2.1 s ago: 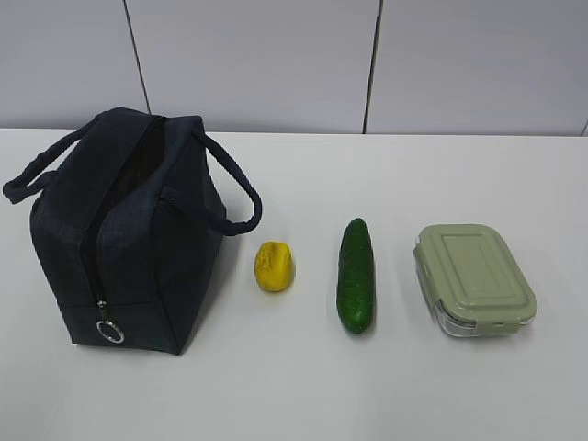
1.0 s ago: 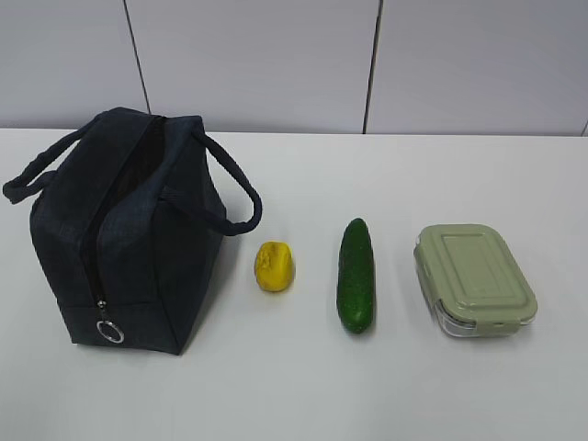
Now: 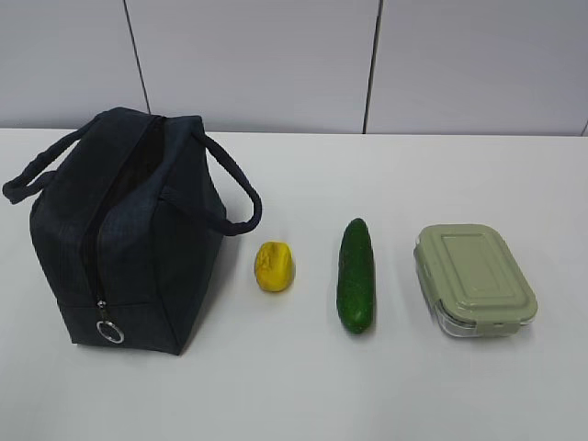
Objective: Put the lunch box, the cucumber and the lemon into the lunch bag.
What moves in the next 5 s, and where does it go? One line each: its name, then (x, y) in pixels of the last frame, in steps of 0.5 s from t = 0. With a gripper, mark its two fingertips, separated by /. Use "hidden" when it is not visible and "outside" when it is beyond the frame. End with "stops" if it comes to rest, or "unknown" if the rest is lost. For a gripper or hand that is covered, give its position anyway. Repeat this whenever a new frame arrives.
robot's right gripper: outside outside/(546, 234) (546, 293)/(572, 288) (503, 230)/(526, 236) (530, 197)/(544, 216) (520, 231)/(534, 247) (512, 229)/(535, 251) (502, 238)/(522, 257) (511, 237)/(529, 258) (505, 243)/(523, 262) (495, 264)/(512, 284)

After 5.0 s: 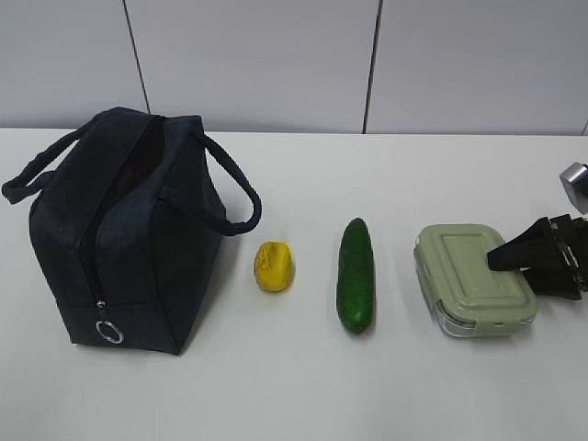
lunch box with green lid: (475, 279) (466, 280) (442, 284) (437, 284) (421, 284) (422, 286) stops
robot's left gripper: outside outside outside outside outside outside outside outside (9, 147)/(28, 143) (30, 147)/(57, 146) (48, 164)/(78, 165)
robot's right gripper: (494, 265)/(511, 285) (489, 266)/(504, 287) (459, 269)/(473, 288) (455, 264)/(470, 285) (437, 268)/(452, 288) (438, 269)/(448, 283) stops

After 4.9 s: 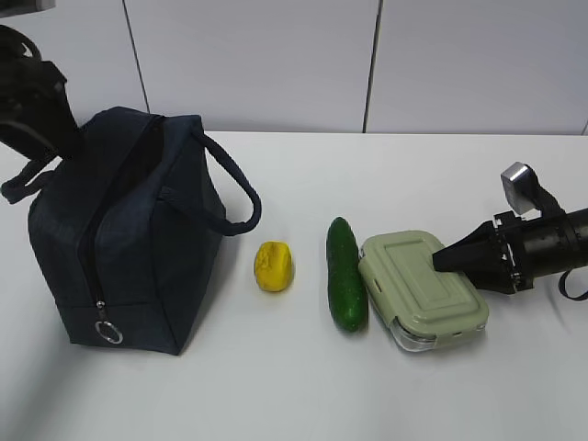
dark navy lunch bag: (129, 232) (126, 232) (108, 228) (81, 221) (84, 223) (83, 223) (83, 223) (90, 216) (109, 200) (132, 192) (156, 211)
lunch box with green lid: (424, 290) (424, 290) (423, 290) (423, 288) (422, 282) (428, 268) (420, 259) (397, 231) (376, 198) (361, 176) (328, 170)
robot's left gripper: (49, 154)/(79, 155) (39, 183)/(70, 186) (54, 194)/(56, 195) (33, 176)/(34, 176) (44, 178)/(45, 178) (42, 178)/(44, 178) (42, 178)/(44, 178) (54, 178)/(55, 179) (75, 138)/(76, 139) (94, 139)/(95, 139) (128, 158)/(130, 158)
robot's right gripper: (438, 269)/(446, 282) (438, 268)/(446, 282) (438, 268)/(446, 282) (437, 267)/(446, 281) (438, 259)/(447, 273) (442, 246)/(453, 258) (442, 236)/(453, 250) (414, 206)/(425, 219) (388, 172)/(399, 185) (380, 148)/(392, 162) (343, 143)/(355, 158)

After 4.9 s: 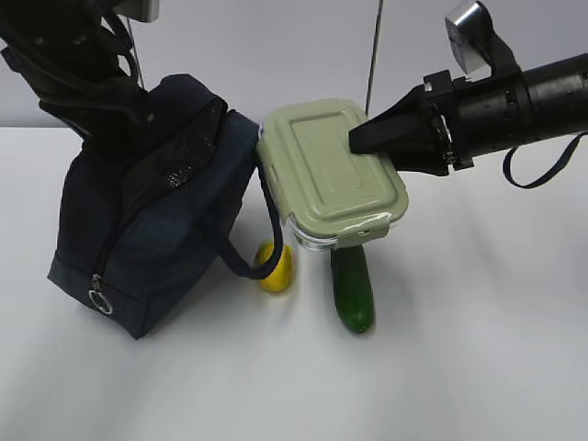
dark navy lunch bag: (153, 207) (168, 220) (184, 218) (184, 209) (184, 200) (182, 193) (182, 202) (172, 202) (175, 200) (183, 202) (192, 215)
lunch box with green lid: (332, 174) (320, 160) (318, 154) (318, 165) (318, 175) (311, 185) (271, 178) (246, 181) (237, 177) (234, 180) (233, 200)
robot's left gripper: (118, 151)/(120, 152) (153, 169)/(154, 169) (177, 155)/(179, 156) (194, 131)/(195, 131) (198, 133)/(199, 133) (202, 135)/(203, 136) (200, 141)/(201, 142) (203, 144)/(204, 145) (212, 143)/(214, 143) (236, 157)/(238, 158) (247, 159)/(248, 160)
robot's right gripper: (351, 145)/(363, 160) (339, 131)/(350, 148) (338, 124)/(348, 142) (337, 123)/(348, 141) (338, 140)/(349, 155) (330, 159)/(341, 174) (285, 148)/(297, 162) (246, 147)/(260, 161) (237, 133)/(253, 146) (233, 133)/(250, 146) (237, 169)/(253, 178)

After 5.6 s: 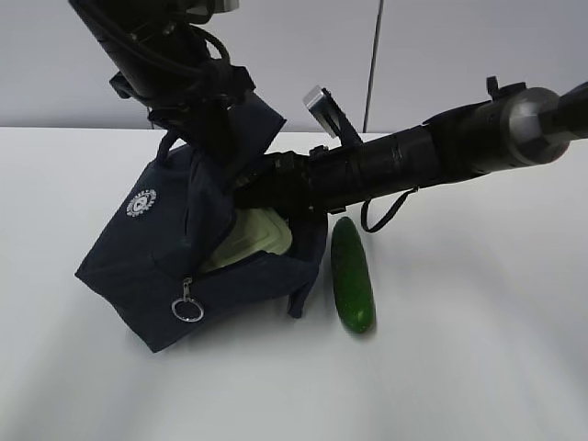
dark navy lunch bag: (204, 230) (207, 234) (206, 234) (199, 231) (192, 229) (178, 225) (168, 223) (159, 219) (155, 209) stops
lunch box with green lid: (232, 223) (232, 229) (230, 230) (211, 244) (202, 244) (188, 241) (175, 240) (162, 238) stops
robot's left gripper: (231, 157)/(232, 157) (234, 176)/(235, 176) (233, 175)/(234, 175) (221, 172)/(222, 172) (202, 163)/(203, 163) (174, 158)/(175, 158) (152, 153)/(153, 153) (143, 156)/(144, 156) (124, 141)/(125, 141) (127, 140)/(128, 140) (129, 139)/(129, 139)
robot's right gripper: (237, 199)/(253, 207) (237, 202)/(253, 210) (235, 203)/(252, 212) (223, 191)/(241, 203) (261, 162)/(277, 177) (288, 165)/(304, 178) (318, 175)/(340, 183) (325, 213)/(353, 214) (326, 224)/(356, 224) (343, 239)/(374, 238) (332, 268)/(363, 266)

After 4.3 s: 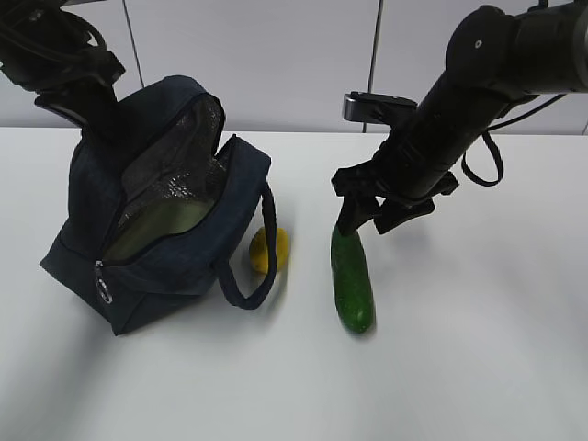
green cucumber: (352, 275) (351, 275) (351, 277) (345, 270) (317, 226) (288, 183) (242, 163) (196, 161) (203, 178) (205, 183) (202, 176)
robot's left gripper: (126, 140)/(127, 140) (127, 140)/(128, 140) (132, 138)/(133, 139) (132, 138)/(133, 138) (132, 139)/(133, 139) (132, 138)/(133, 138) (132, 138)/(133, 138) (134, 138)/(135, 138) (139, 136)/(139, 136) stops
robot's right gripper: (341, 231)/(372, 229) (332, 262)/(364, 260) (330, 280)/(362, 279) (333, 284)/(356, 284) (287, 221)/(309, 224) (263, 189)/(284, 195) (219, 163)/(237, 180) (170, 159)/(190, 177) (192, 178)/(210, 197) (187, 173)/(204, 191) (181, 165)/(201, 184)

